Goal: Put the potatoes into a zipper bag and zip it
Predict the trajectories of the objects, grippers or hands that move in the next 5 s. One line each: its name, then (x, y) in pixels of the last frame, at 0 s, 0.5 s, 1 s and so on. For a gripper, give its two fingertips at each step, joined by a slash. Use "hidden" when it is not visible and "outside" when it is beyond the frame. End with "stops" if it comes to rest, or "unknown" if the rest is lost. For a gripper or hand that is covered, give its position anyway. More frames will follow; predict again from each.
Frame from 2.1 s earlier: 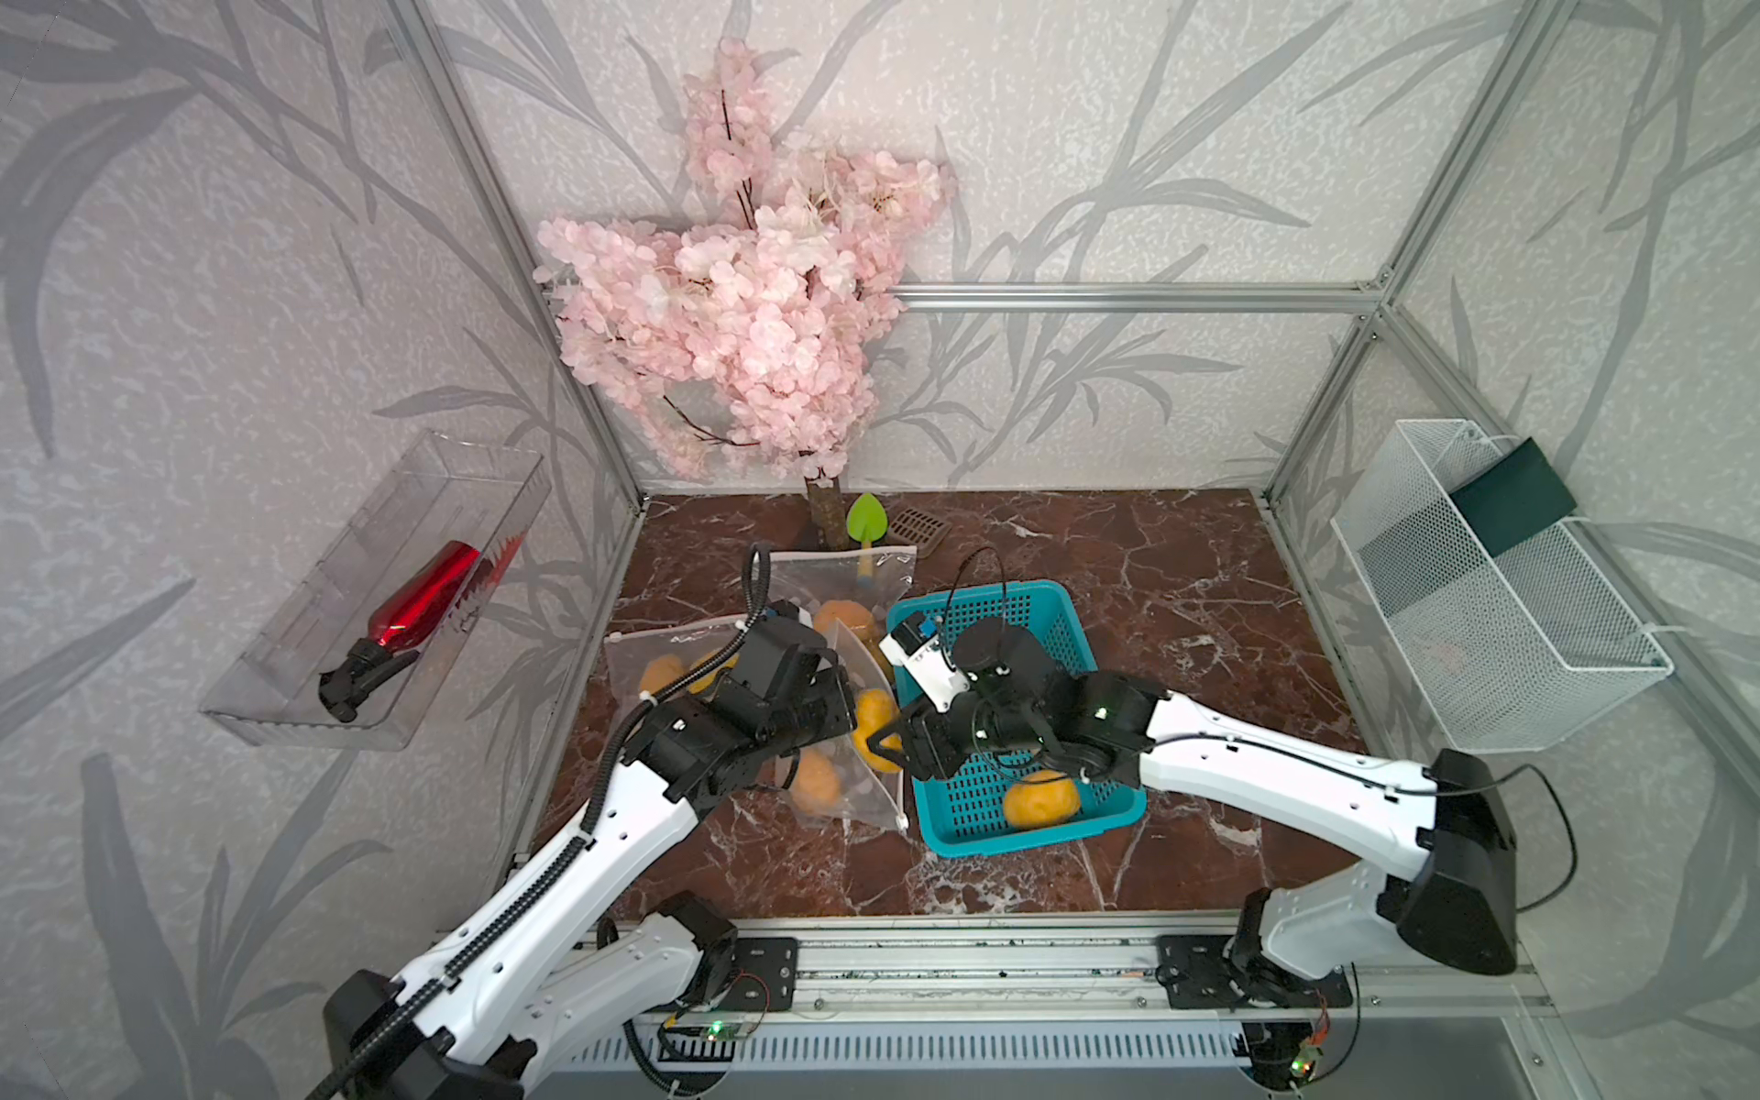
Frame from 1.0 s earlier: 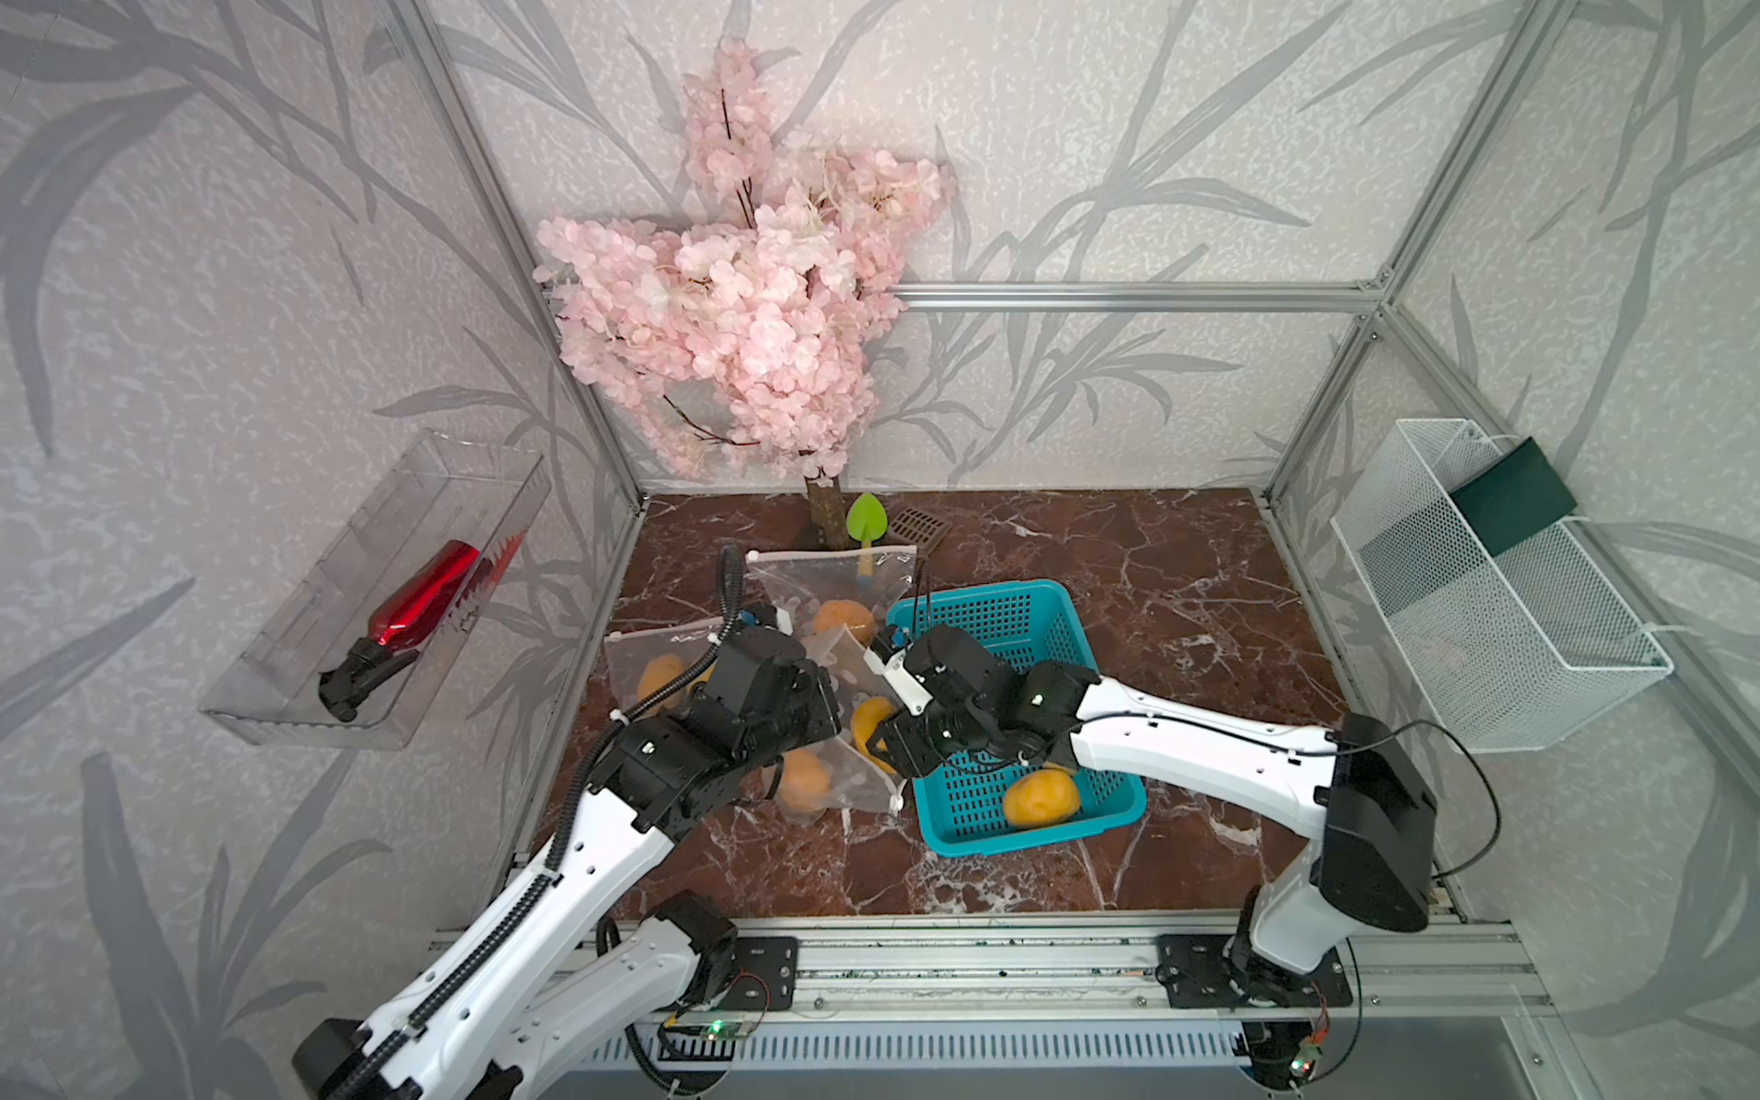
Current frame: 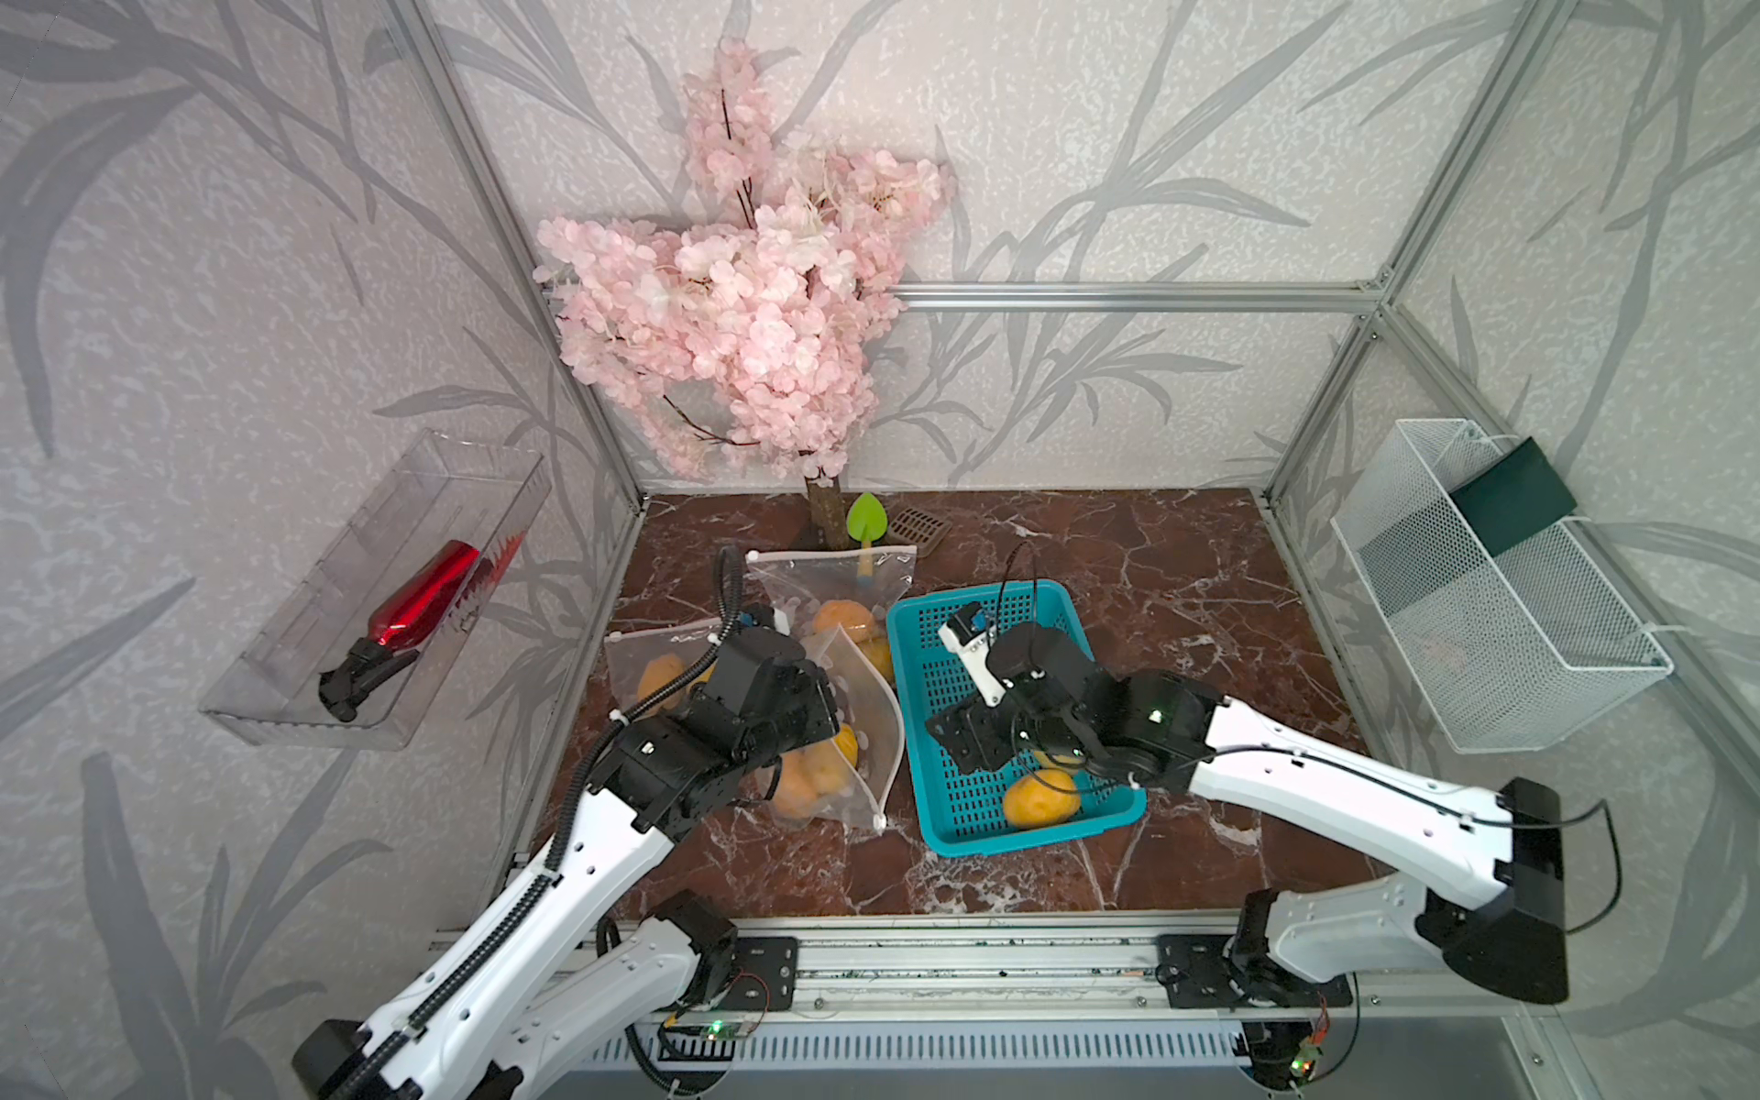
clear zipper bag: (831, 737) (831, 737) (831, 737) (829, 738) (828, 740) (826, 748) (821, 752) (814, 747) (835, 721) (852, 700) (846, 707)
yellow potato: hidden (1051, 734) (1051, 734) (1045, 738) (1040, 742) (1024, 716) (1017, 696) (1012, 690) (953, 684) (901, 680) (893, 684)
robot's left gripper: (825, 694)/(828, 694) (822, 693)/(825, 692) (822, 693)/(825, 692) (822, 693)/(825, 692) (823, 696)/(826, 695) (819, 711)/(821, 709) (819, 718)/(821, 717) (810, 711)/(813, 710) (833, 680)/(835, 679) (869, 662)/(871, 661) (859, 664)/(862, 663)
robot's right gripper: (929, 724)/(979, 689) (1045, 757)/(1102, 724) (1038, 763)/(1092, 737) (1023, 769)/(1073, 748) (1021, 776)/(1063, 757) (1009, 759)/(1050, 740) (1007, 735)/(1047, 717) (998, 730)/(1037, 711) (936, 695)/(971, 677) (886, 717)/(917, 695) (883, 724)/(916, 704)

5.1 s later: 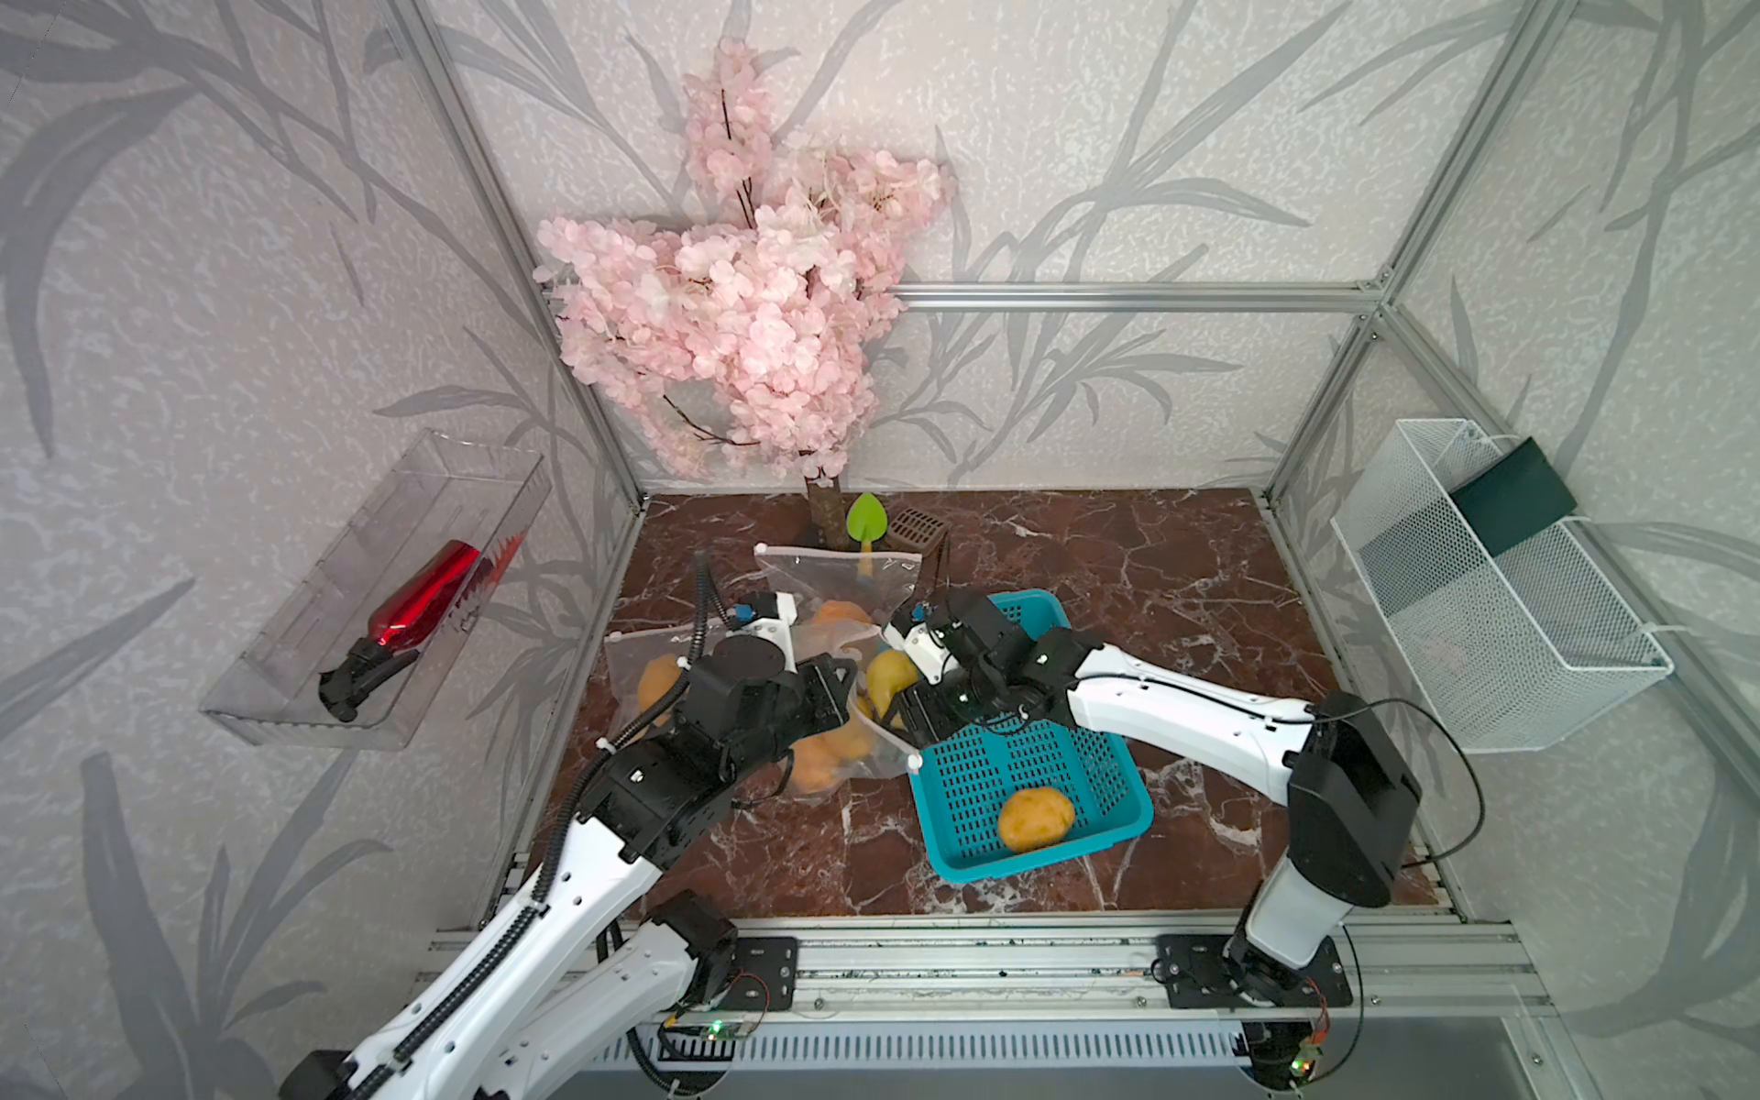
yellow potato: (891, 685) (873, 705) (867, 709) (861, 711) (861, 714) (861, 715) (861, 717) (863, 719) (870, 723) stops
orange potato: (1034, 817) (1034, 817) (1034, 817) (1033, 817) (1030, 819) (1022, 823) (1009, 795) (967, 743) (892, 715) (846, 694) (834, 699)
robot's left gripper: (851, 665)/(853, 665) (838, 669)/(840, 668) (827, 667)/(830, 666) (818, 670)/(820, 670) (816, 671)/(818, 670) (816, 672)/(818, 671) (815, 672)/(817, 672) (820, 674)/(822, 674) (829, 676)/(831, 675) (844, 675)/(846, 674) (848, 677)/(850, 676)
robot's right gripper: (884, 727)/(916, 708) (896, 728)/(936, 702) (996, 744)/(1049, 713) (1025, 799)/(1079, 763) (1008, 832)/(1057, 795) (998, 823)/(1040, 792) (1002, 803)/(1044, 778) (966, 739)/(1007, 720) (880, 704)/(920, 693) (840, 684)/(883, 675) (841, 679)/(886, 663)

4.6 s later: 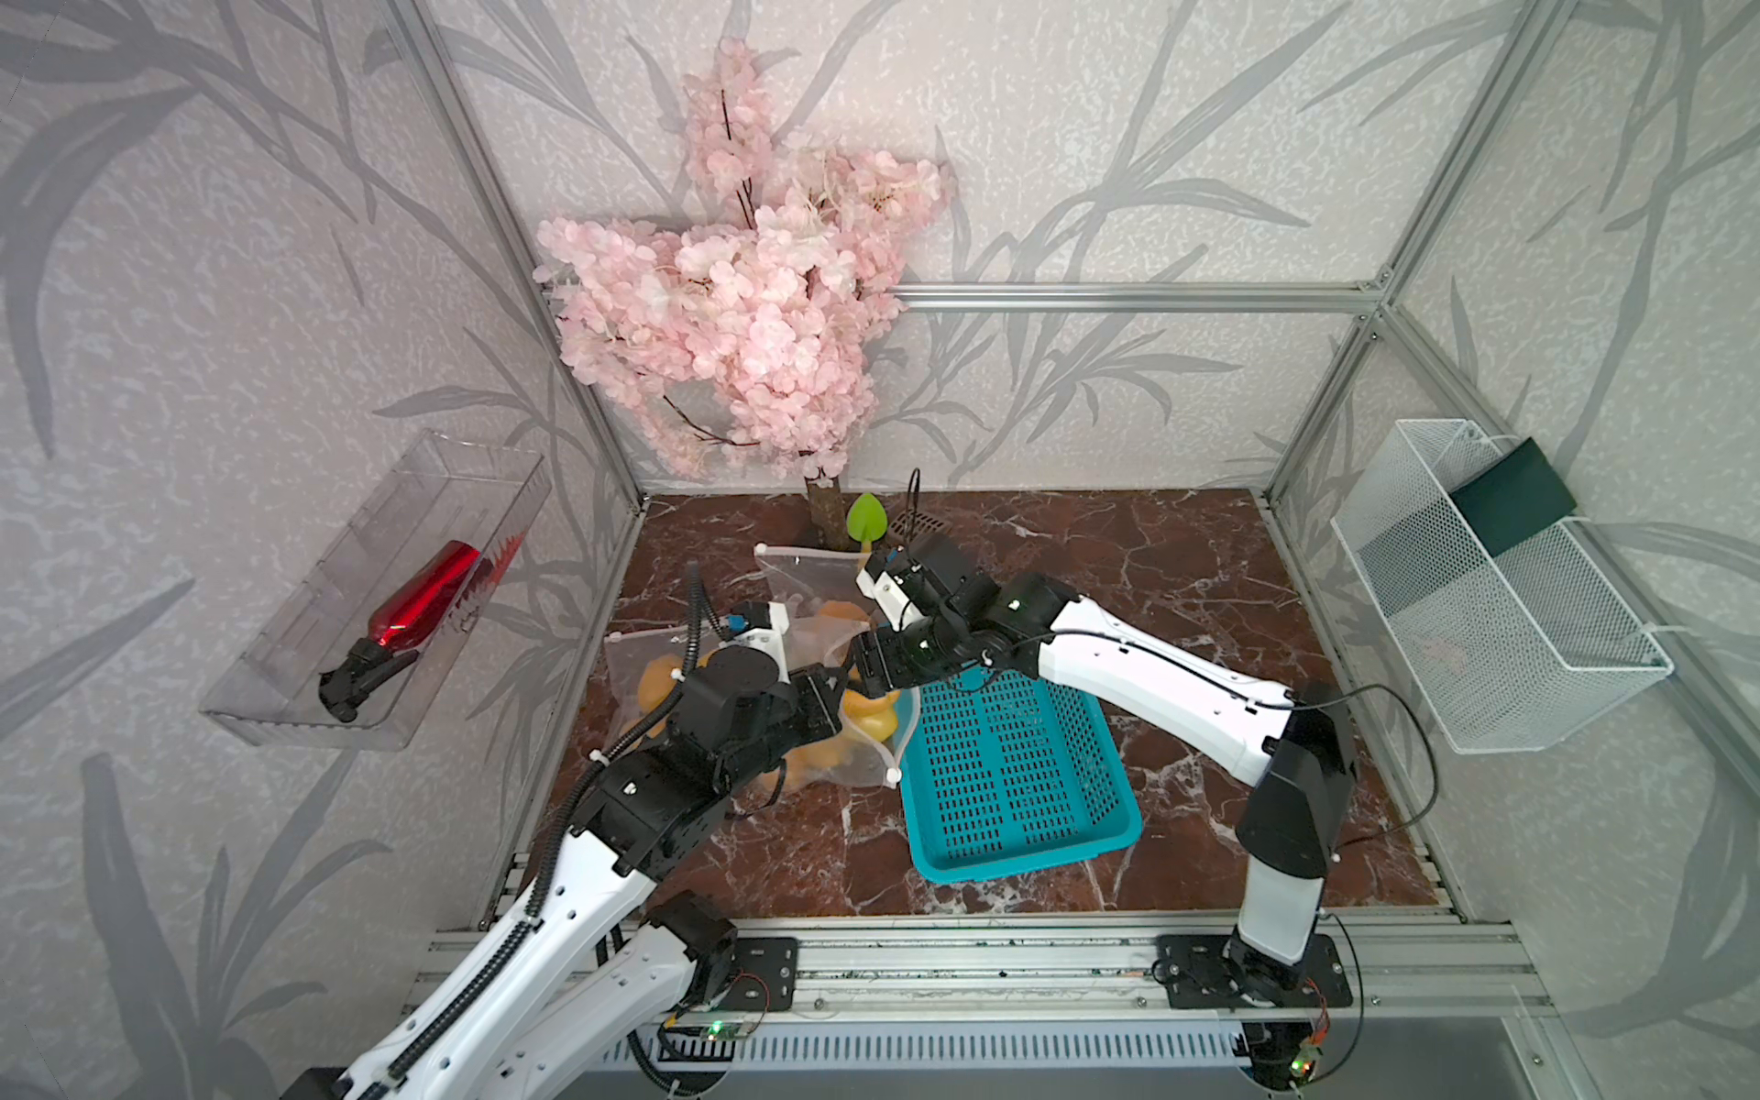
clear zipper bag: (839, 715) (844, 720) (847, 720) (845, 720) (840, 720) (828, 731) (829, 730) (815, 731) stops
golden potato: (831, 748) (844, 751) (847, 753) (847, 754) (845, 754) (829, 751) (825, 735) (803, 737) stops
yellow potato: (869, 718) (880, 720) (878, 723) (877, 725) (873, 726) (848, 755) (850, 740) (821, 745) (792, 758) stops
orange potato: (839, 690) (833, 701) (833, 708) (833, 709) (831, 712) (833, 712) (827, 721) (822, 729) stops
reddish-orange potato: (797, 767) (811, 775) (811, 775) (811, 778) (809, 778) (815, 778) (834, 785) stops
robot's left gripper: (845, 675)/(847, 675) (848, 677)/(851, 677) (846, 677)/(848, 676) (845, 677)/(847, 676) (832, 677)/(834, 676) (807, 689)/(809, 688) (808, 693)/(810, 692) (748, 702)/(750, 700) stops
robot's right gripper: (840, 680)/(884, 669) (842, 681)/(888, 664) (894, 695)/(948, 667) (911, 715)/(955, 696) (917, 702)/(919, 701) (870, 723)/(872, 722) (839, 753)/(876, 708) (887, 786)/(924, 720) (859, 812)/(883, 754) (841, 826)/(867, 766) (853, 789)/(865, 767)

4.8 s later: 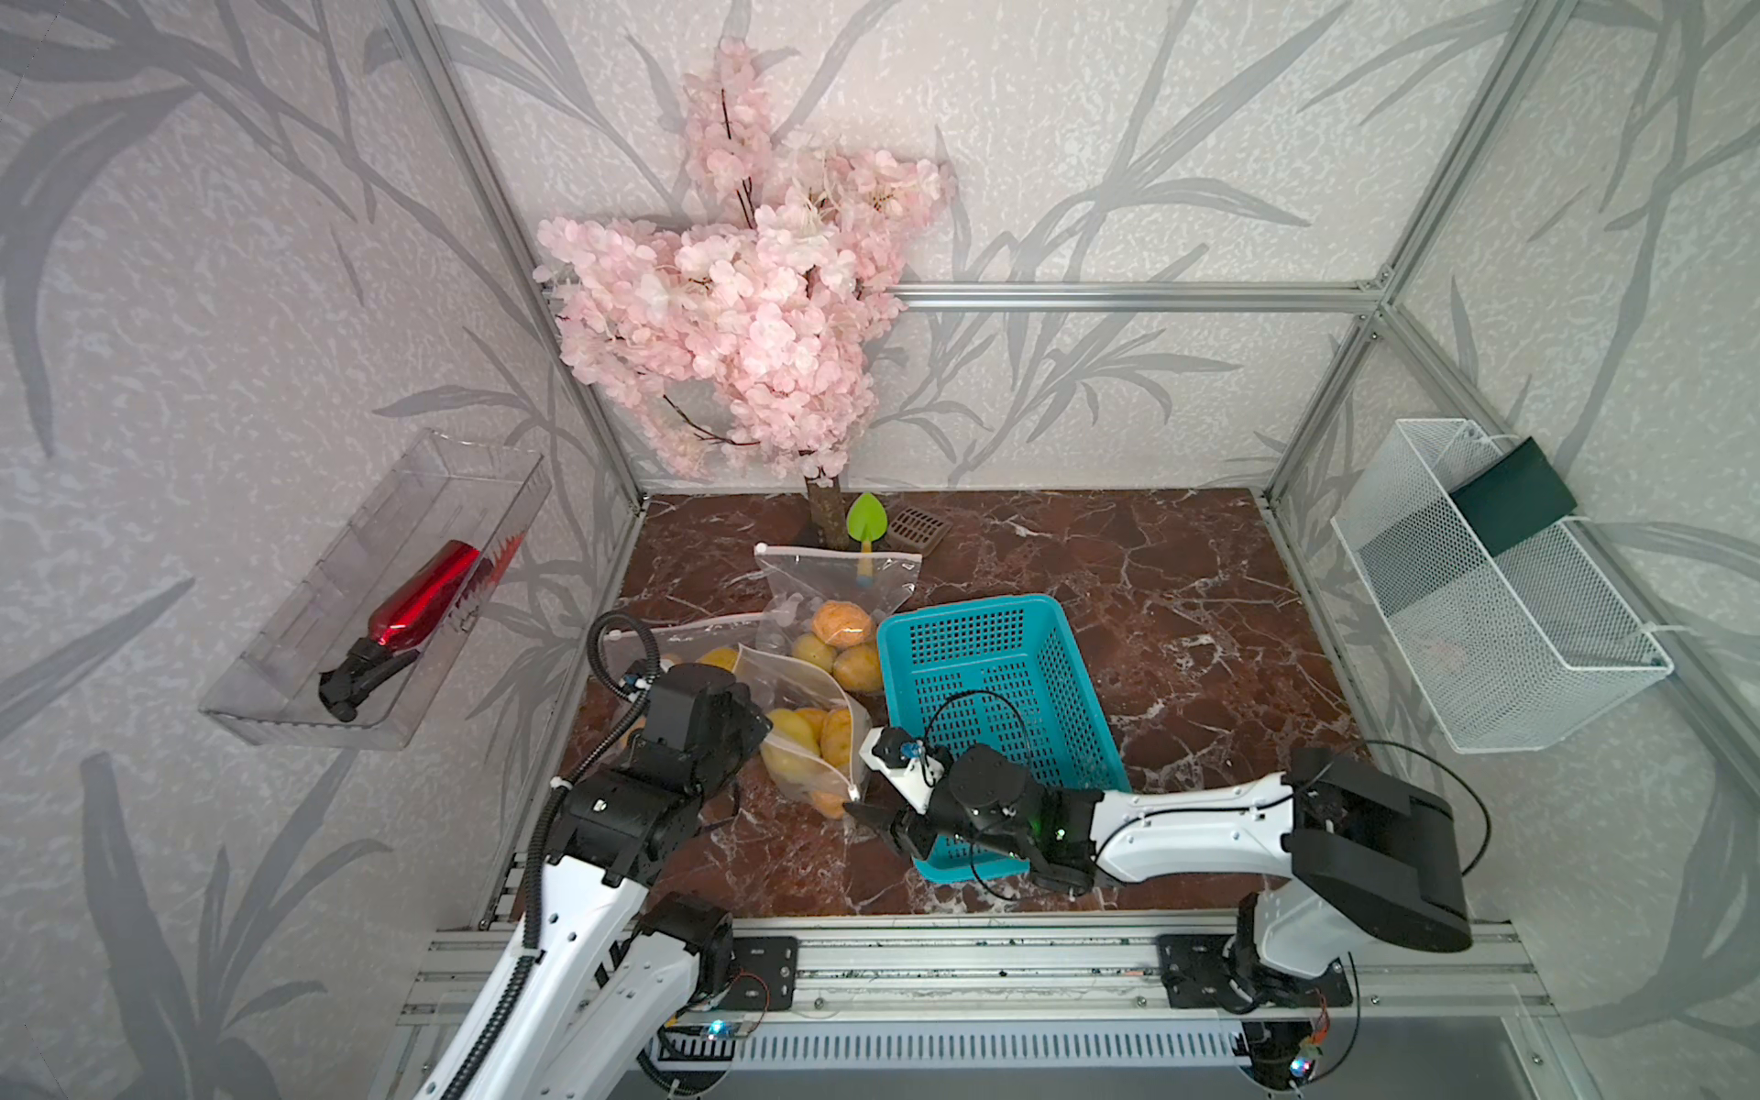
golden potato: (789, 737) (803, 744) (817, 751) (822, 754) (822, 754) hidden hidden hidden hidden hidden hidden
yellow potato: (792, 762) (799, 762) (806, 762) (809, 762) (811, 764) (817, 770) (821, 776) (822, 778) (822, 778) (825, 775) (813, 760)
robot's left gripper: (746, 713)/(748, 711) (744, 713)/(745, 711) (750, 710)/(752, 708) (740, 740)/(775, 692) (776, 756)/(810, 706) (823, 775)/(857, 731) (851, 764)/(878, 734) (860, 758)/(875, 741) (870, 756)/(879, 746) (863, 742)/(869, 737) (818, 714)/(823, 709)
robot's right gripper: (845, 806)/(871, 758) (857, 769)/(859, 764) (866, 761)/(869, 757) stops

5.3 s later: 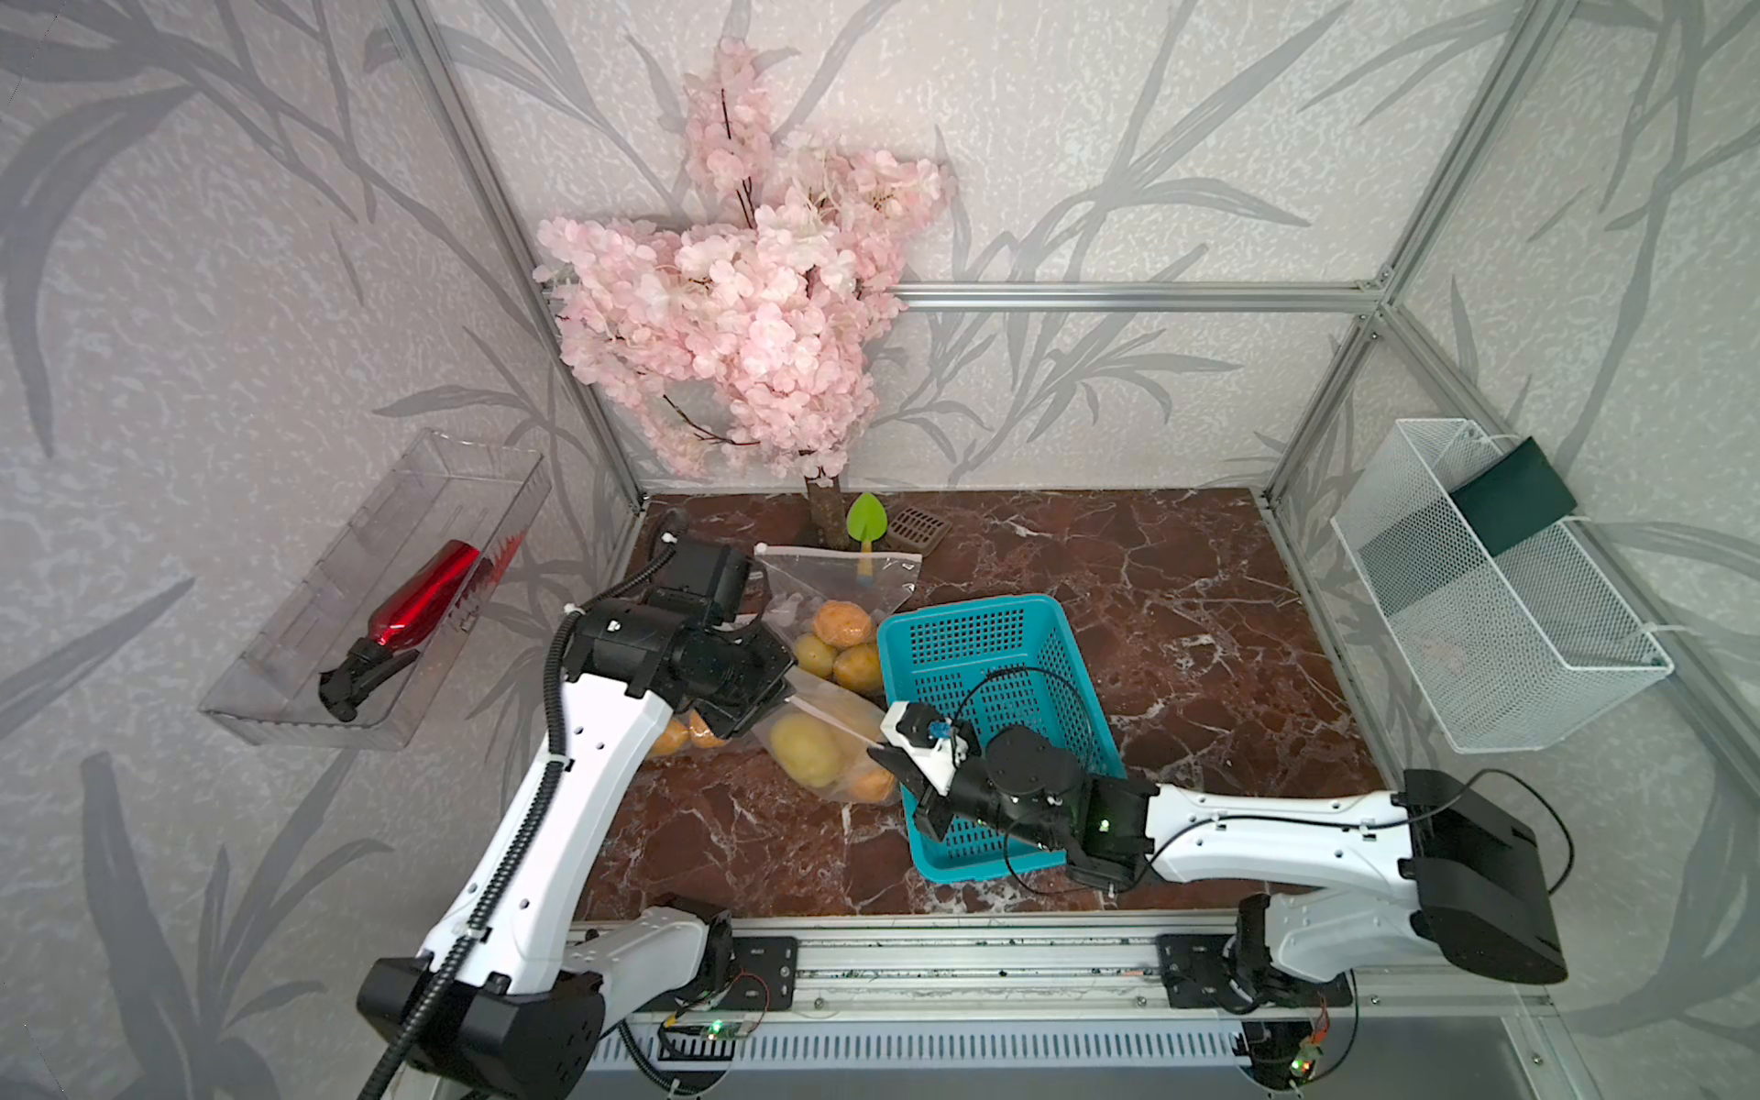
clear zipper bag: (822, 740) (811, 740) (805, 742) (810, 720) (860, 651) (963, 561) (977, 533) (1004, 547) stops
golden potato: hidden hidden hidden hidden (839, 695) (935, 588) (939, 560) (970, 581) stops
yellow potato: (806, 751) (806, 756) (806, 760) (812, 742) (857, 675) (943, 580) (965, 552) (995, 574) stops
orange potato: (841, 748) (839, 751) (839, 751) (852, 723) (905, 645) (987, 553) (999, 528) (1021, 547) stops
reddish-orange potato: (866, 781) (869, 781) (869, 781) (880, 760) (928, 691) (1007, 597) (1014, 568) (1043, 577) stops
robot's left gripper: (783, 694)/(788, 689) (717, 680)/(721, 674) (688, 683)/(692, 676) (672, 660)/(675, 653) (755, 590)/(759, 584) (887, 486)/(892, 482) (938, 467)/(942, 463) (939, 520)/(952, 508) (856, 521)/(916, 483) (701, 626)/(774, 597) (666, 696)/(739, 673)
robot's right gripper: (869, 754)/(870, 752) (879, 753)/(880, 751) (878, 754)/(880, 752) (872, 723)/(874, 720) (968, 594)/(970, 593) (1004, 506)/(1006, 506) (1045, 470)/(1046, 470) (1050, 508)/(1053, 508) (1069, 491)/(1125, 488) (1153, 647)/(1226, 645) (1134, 680)/(1202, 671)

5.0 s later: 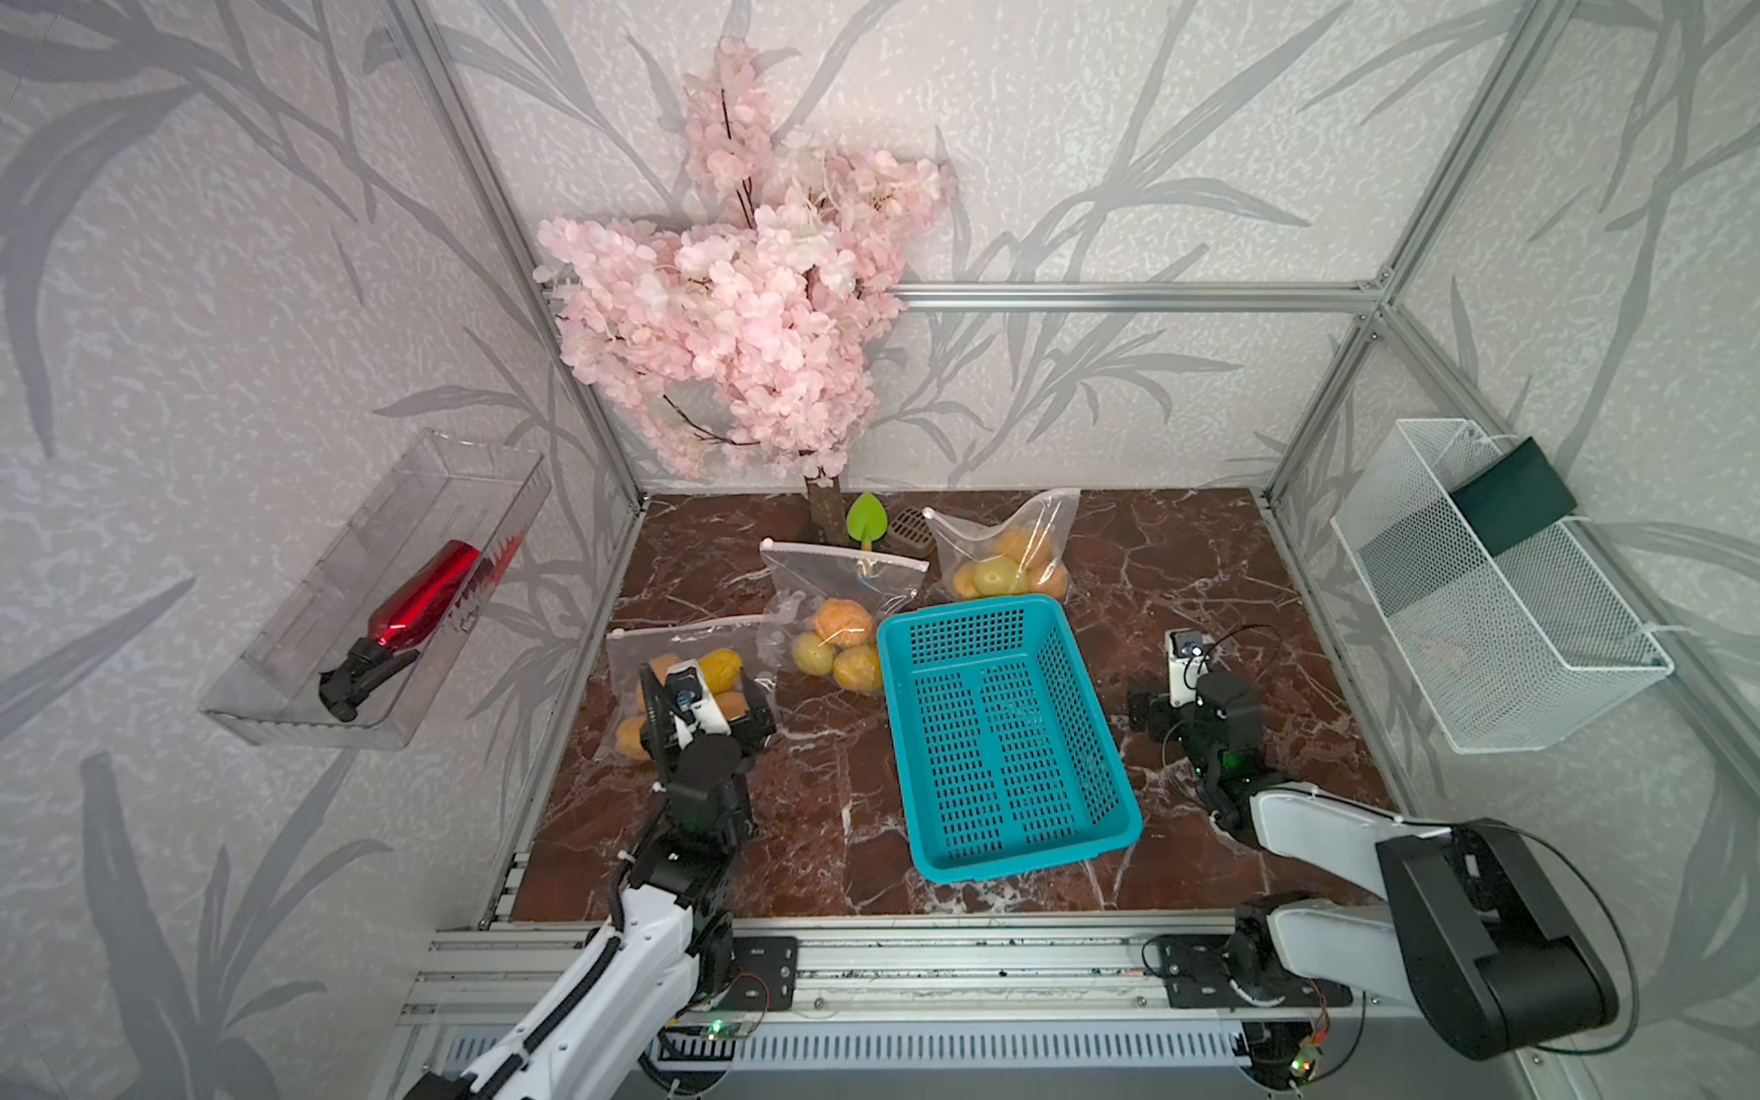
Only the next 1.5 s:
robot's left gripper: (665, 697)/(739, 673) (667, 657)/(735, 636) stops
robot's right gripper: (1134, 679)/(1202, 671) (1117, 655)/(1182, 643) (1126, 641)/(1193, 634) (1127, 641)/(1194, 634)

